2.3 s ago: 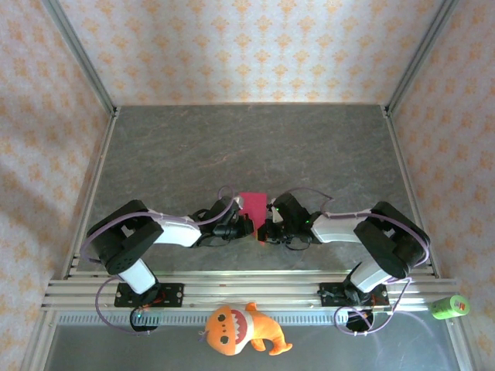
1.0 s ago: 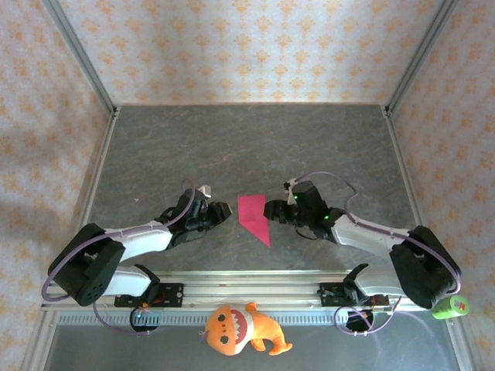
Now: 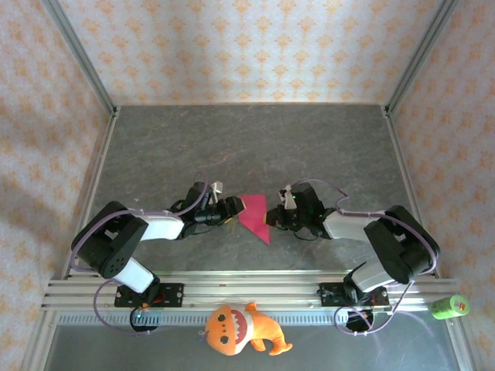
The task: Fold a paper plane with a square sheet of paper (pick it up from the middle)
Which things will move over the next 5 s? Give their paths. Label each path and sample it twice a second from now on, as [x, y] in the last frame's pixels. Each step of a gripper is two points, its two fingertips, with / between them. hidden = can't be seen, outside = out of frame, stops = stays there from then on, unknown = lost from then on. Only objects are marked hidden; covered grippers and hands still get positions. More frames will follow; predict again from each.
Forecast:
pink paper: [254, 215] [259, 214] [261, 213] [261, 213] [262, 213] [255, 212] [243, 208] [240, 206] stops
robot's left gripper: [235, 213]/[244, 206] [239, 208]/[249, 201] [243, 205]/[253, 198] [244, 205]/[252, 199] [250, 206]/[255, 203] [251, 201]/[251, 201] [235, 196]/[235, 196] [230, 196]/[231, 196] [232, 195]/[232, 194] stops
robot's right gripper: [264, 221]/[264, 221] [271, 220]/[271, 220] [272, 218]/[272, 218] [271, 214]/[271, 214] [272, 214]/[272, 214] [273, 213]/[277, 214] [270, 203]/[276, 203] [266, 210]/[274, 208] [266, 206]/[272, 205] [248, 224]/[256, 218] [246, 224]/[252, 219]

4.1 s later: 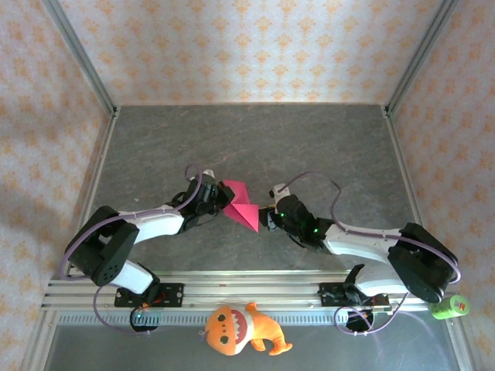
pink paper: [240, 205] [239, 205] [239, 204] [239, 204] [240, 204] [238, 205] [237, 206] [230, 208] stops
robot's left gripper: [233, 193]/[233, 193] [234, 193]/[234, 193] [234, 193]/[234, 193] [234, 193]/[235, 193] [234, 193]/[235, 193] [235, 194]/[235, 194] [234, 195]/[236, 193] [215, 193]/[228, 182] [209, 203]/[218, 195] [219, 206]/[219, 206] [228, 209]/[228, 209]
robot's right gripper: [261, 210]/[267, 208] [247, 225]/[254, 220] [248, 224]/[253, 219] [248, 223]/[252, 220] [247, 222]/[251, 218] [249, 221]/[251, 220] [250, 221]/[250, 221] [245, 223]/[245, 223] stops

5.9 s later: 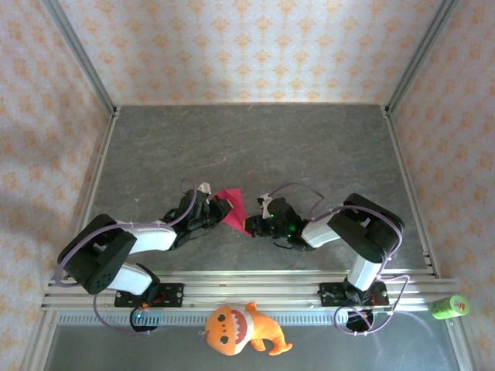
robot's left gripper: [232, 206]/[232, 205] [236, 206]/[237, 206] [238, 208]/[239, 207] [240, 207]/[240, 207] [240, 206]/[241, 206] [241, 207]/[241, 206] stops
robot's right gripper: [244, 224]/[244, 224] [244, 224]/[245, 224] [244, 225]/[245, 225] [246, 226]/[246, 226] [246, 226]/[246, 226] [246, 226]/[246, 226] [246, 226]/[246, 226] [246, 226]/[246, 226] [245, 226]/[246, 226] [248, 229]/[249, 230] [249, 233]/[249, 233]

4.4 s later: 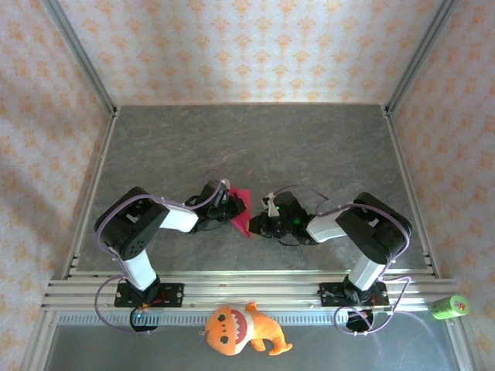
robot's right gripper: [247, 228]/[248, 229] [249, 232]/[250, 232] [250, 235]/[250, 235] [252, 233]/[254, 233] [243, 220]/[243, 220] [243, 228]/[243, 228] [246, 233]/[246, 233] [251, 238]/[251, 238] [258, 244]/[258, 244] [244, 227]/[244, 227] [240, 228]/[240, 228]

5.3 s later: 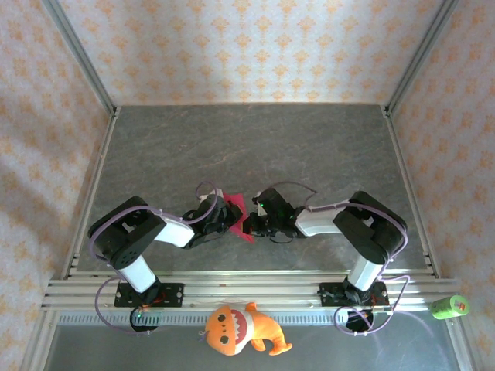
robot's left gripper: [240, 211]/[240, 211] [240, 212]/[241, 211] [240, 212]/[241, 211] [237, 214]/[237, 214] [227, 202]/[227, 201] [235, 195]/[236, 195] [241, 210]/[241, 210] [230, 196]/[230, 196] [226, 192]/[226, 192] [217, 184]/[217, 184] [235, 197]/[235, 197]

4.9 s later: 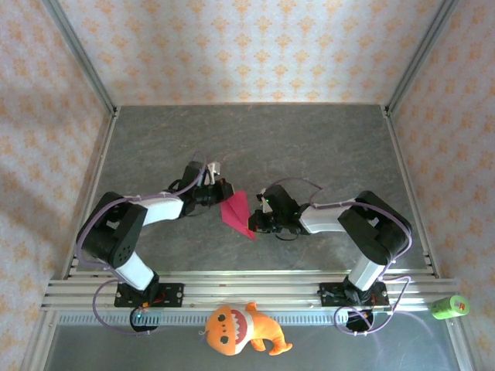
robot's left gripper: [233, 190]/[233, 190] [234, 202]/[235, 202] stops
robot's right gripper: [249, 227]/[249, 227] [246, 223]/[246, 223] [235, 217]/[235, 217] [248, 230]/[248, 230] [242, 226]/[242, 226] [254, 237]/[254, 237] [253, 234]/[253, 234] [246, 234]/[246, 234] [255, 240]/[259, 241] [250, 235]/[259, 239] [249, 236]/[257, 241]

